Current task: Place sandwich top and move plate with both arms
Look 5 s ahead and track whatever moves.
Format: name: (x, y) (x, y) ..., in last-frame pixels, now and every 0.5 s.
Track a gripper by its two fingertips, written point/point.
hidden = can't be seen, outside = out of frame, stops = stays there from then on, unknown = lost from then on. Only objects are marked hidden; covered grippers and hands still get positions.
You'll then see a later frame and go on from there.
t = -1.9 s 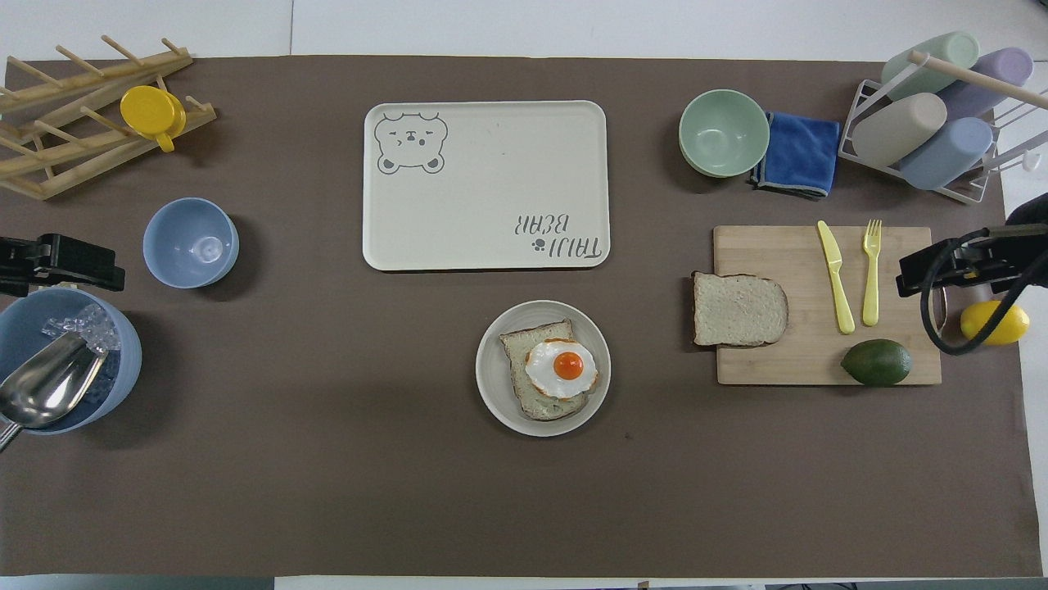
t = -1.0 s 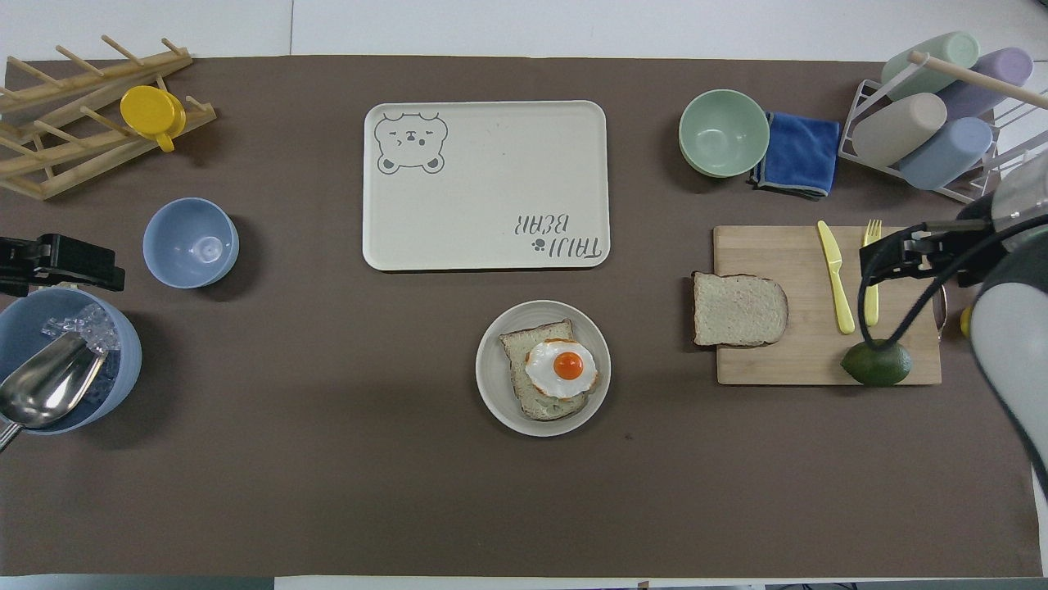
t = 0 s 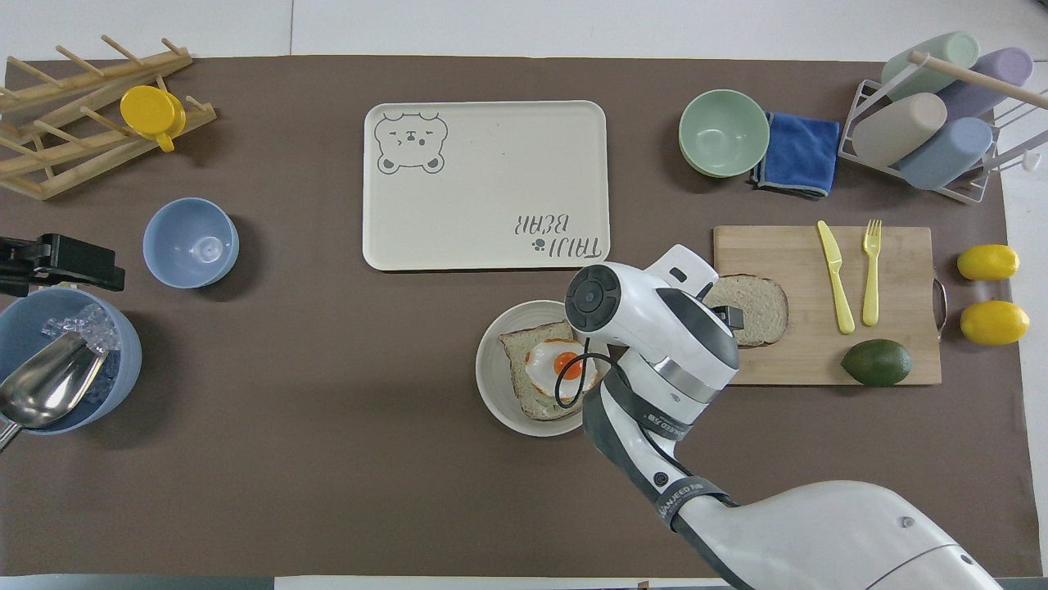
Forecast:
plain bread slice: (740, 310) (748, 308) (744, 301) (707, 338) hidden (592, 348) (566, 362) (562, 364) stops
robot's right gripper: (726, 322)/(669, 326) (743, 314)/(694, 317) (737, 308)/(728, 309) (718, 329)/(709, 331) (625, 355)/(616, 357) (603, 350)/(596, 353) (575, 365)/(569, 367) (567, 368)/(561, 369) (565, 374)/(531, 383) (555, 361)/(501, 368) (721, 262)/(643, 260)

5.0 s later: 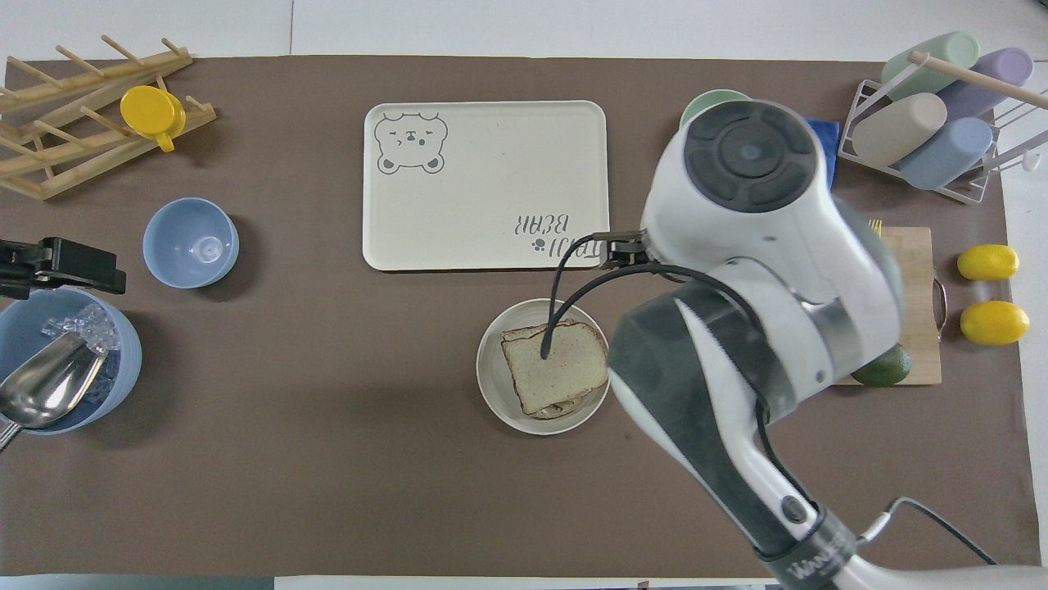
plain bread slice: (555, 365) (555, 365) (555, 365) (555, 365) (555, 365) (555, 365) (555, 365) (555, 365) (557, 367) (555, 360) (545, 336)
round white plate: (544, 367) (544, 367) (544, 367) (544, 367) (544, 367) (544, 367) (544, 367) (544, 367) (545, 367) (541, 360) (531, 338)
bread slice with fried egg: (549, 369) (549, 369) (549, 369) (549, 369) (549, 369) (549, 369) (549, 369) (549, 369) (550, 370) (547, 364) (537, 343)
robot's left gripper: (114, 281)/(22, 287) (250, 293)/(170, 301) (395, 325)/(328, 330) (454, 339)/(394, 341) (485, 368)/(429, 366) (493, 362)/(447, 361) (491, 362)/(454, 362) (488, 367)/(474, 367) (486, 365)/(483, 365) (485, 364)/(482, 365) (468, 341)/(465, 342)
robot's right gripper: (704, 266)/(627, 266) (882, 278)/(793, 269) (1002, 284)/(910, 282) (982, 278)/(892, 282) (1029, 280)/(938, 285) (1020, 271)/(931, 272) stops

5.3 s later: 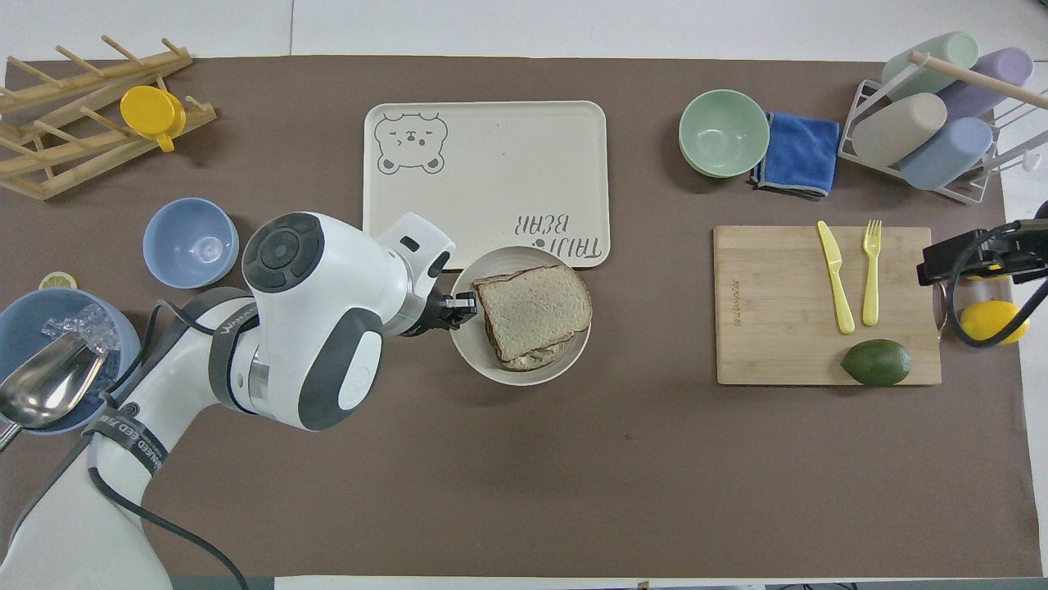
plain bread slice: (534, 311) (500, 240) (500, 201) (496, 186) stops
round white plate: (521, 315) (490, 248) (490, 210) (487, 194) (488, 184) stops
bread slice with fried egg: (526, 320) (493, 253) (495, 215) (491, 199) (492, 188) stops
robot's left gripper: (455, 319)/(452, 319) (420, 258)/(417, 258) (427, 220)/(425, 221) (426, 207)/(423, 208) (427, 197)/(425, 198) (431, 198)/(428, 199) (442, 200)/(408, 211) (418, 184)/(364, 202) (300, 176)/(232, 193) (172, 210)/(92, 215) (126, 262)/(35, 263)

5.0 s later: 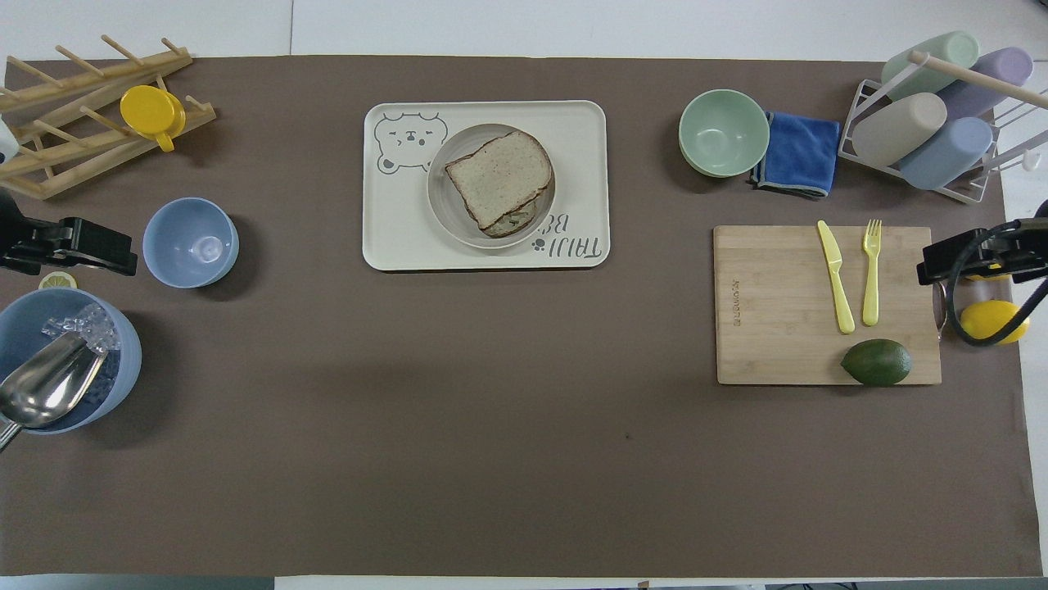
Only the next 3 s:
robot's left gripper: (125, 263)/(34, 264) (139, 273)/(49, 273) (152, 264)/(63, 263) (152, 265)/(63, 263) (149, 278)/(58, 282) stops

